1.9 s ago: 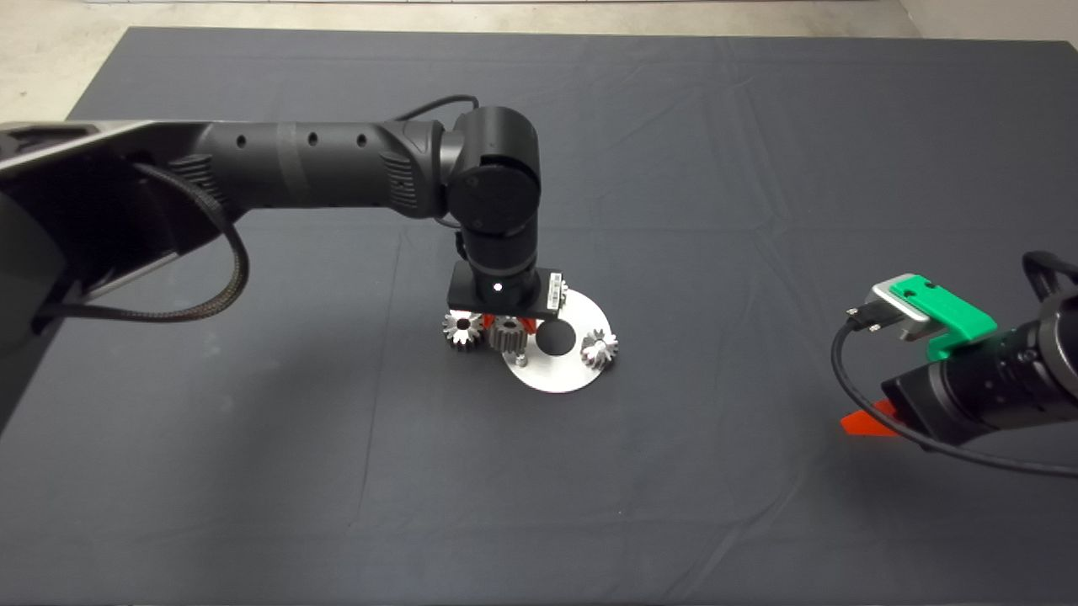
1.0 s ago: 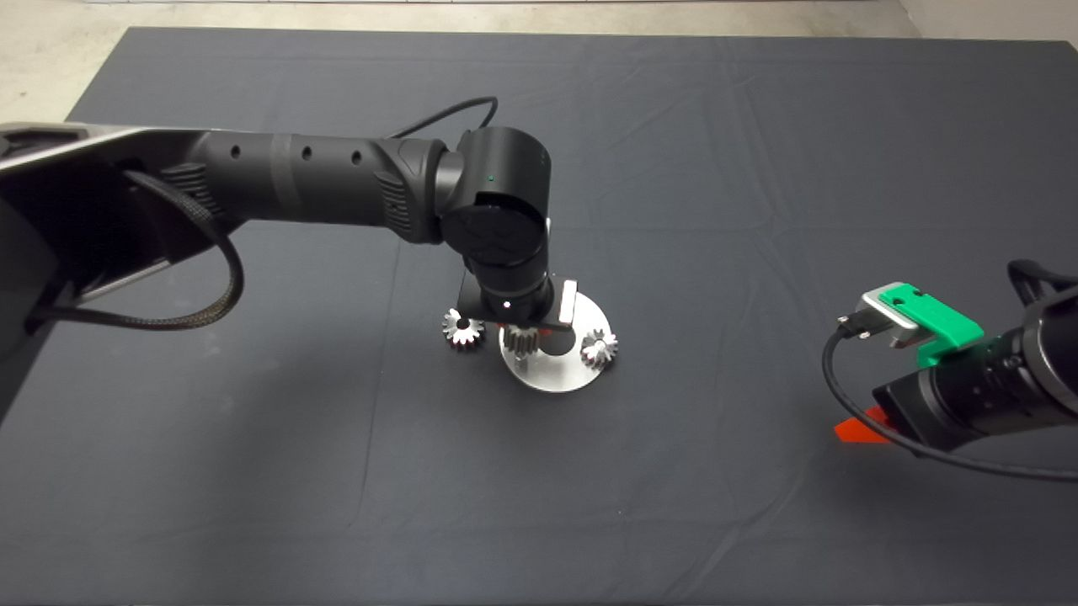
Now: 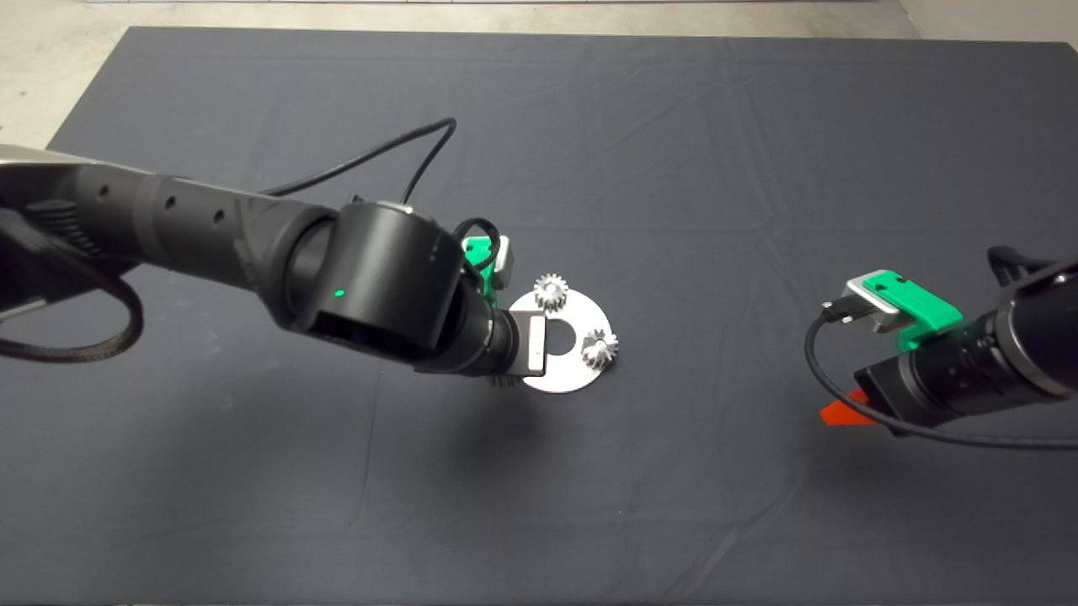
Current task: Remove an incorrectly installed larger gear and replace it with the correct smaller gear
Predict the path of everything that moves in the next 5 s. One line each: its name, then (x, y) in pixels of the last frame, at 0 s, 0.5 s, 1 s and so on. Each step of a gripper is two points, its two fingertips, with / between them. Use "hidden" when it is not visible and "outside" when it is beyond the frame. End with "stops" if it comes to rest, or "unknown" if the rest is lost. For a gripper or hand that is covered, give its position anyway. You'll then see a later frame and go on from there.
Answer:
robot's left gripper: (503, 355)/(521, 354) (507, 328)/(525, 327) (501, 338)/(517, 336) (502, 331)/(519, 329) (507, 336)/(523, 334) (509, 336)/(525, 335) (507, 337)/(522, 335) (511, 333)/(526, 332) (519, 339)/(535, 338) (518, 350)/(535, 350) (512, 336)/(528, 337)
robot's right gripper: (836, 419)/(887, 399) (815, 404)/(863, 384) (801, 391)/(849, 371) (789, 382)/(837, 362) (789, 375)/(836, 355) (789, 371)/(836, 352) (788, 363)/(835, 346) (787, 363)/(835, 345) (788, 361)/(835, 344) (787, 360)/(834, 343) (776, 363)/(822, 345)

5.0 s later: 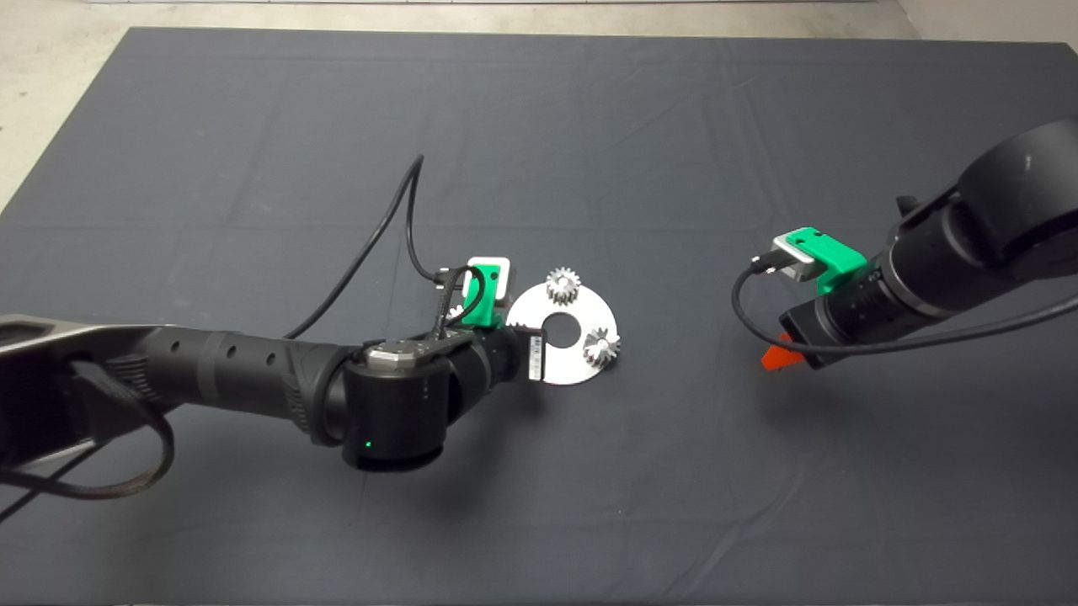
small silver gear: (601, 347) (588, 354) stops
robot's left gripper: (512, 336)/(528, 337) (485, 332)/(501, 333) (464, 330)/(481, 332) (507, 332)/(522, 338) (522, 334)/(537, 342) (518, 327)/(532, 336) (509, 313)/(523, 321) (501, 306)/(515, 315) stops
robot's right gripper: (776, 363)/(822, 345) (771, 372)/(816, 354) (769, 375)/(814, 357) (768, 376)/(814, 358) (769, 383)/(814, 365) (766, 393)/(810, 375) (766, 393)/(810, 375) (766, 392)/(810, 374) (765, 392)/(810, 374) (765, 393)/(809, 375) (765, 401)/(808, 381)

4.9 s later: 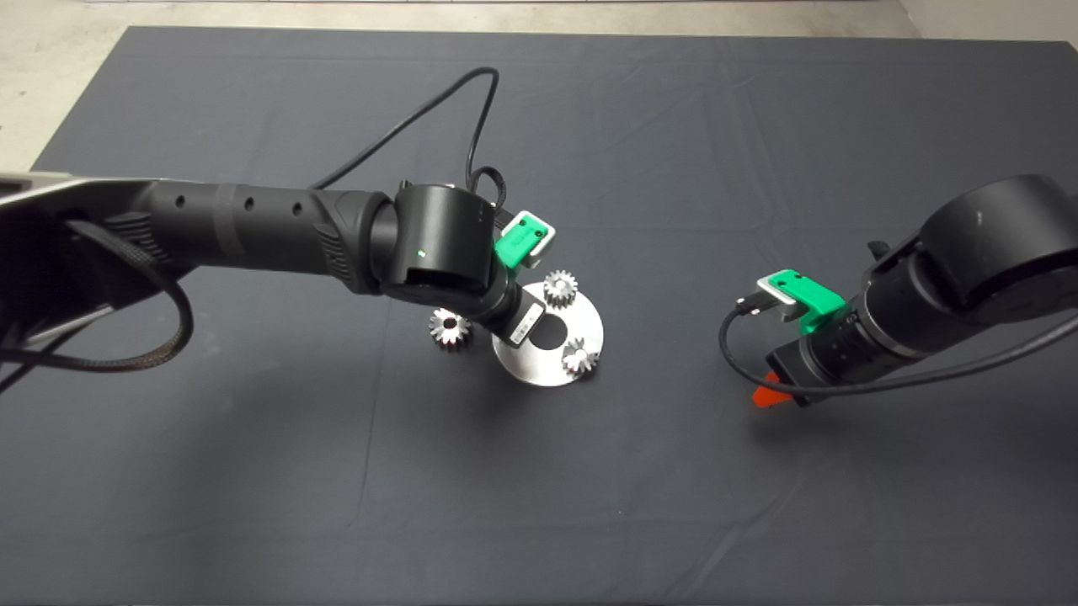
robot's left gripper: (499, 304)/(513, 313) (498, 308)/(511, 317) (500, 316)/(513, 324) (502, 317)/(514, 324) (500, 307)/(512, 315) (501, 311)/(513, 319) (507, 327)/(520, 334) (503, 317)/(516, 324) (501, 315)/(513, 322) (485, 324)/(500, 330) (482, 324)/(502, 332)

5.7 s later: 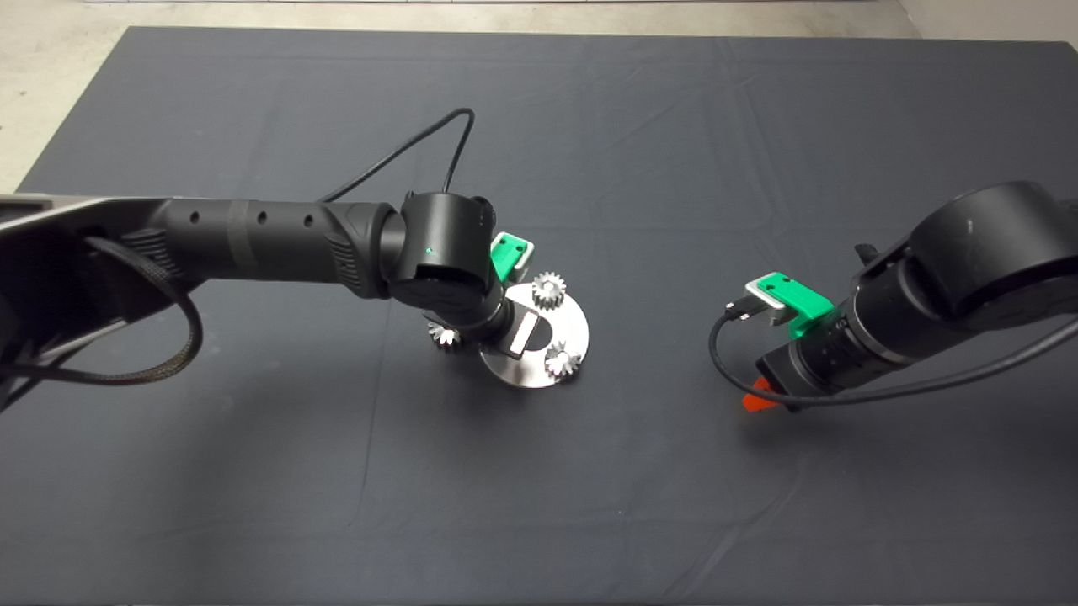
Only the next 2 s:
robot's left gripper: (481, 328)/(513, 341) (441, 327)/(485, 343) (303, 292)/(372, 309) (190, 377)/(278, 392) (161, 393)/(253, 402)
robot's right gripper: (755, 404)/(798, 383) (759, 378)/(804, 358) (785, 307)/(839, 285) (873, 307)/(942, 284) (892, 321)/(962, 302)

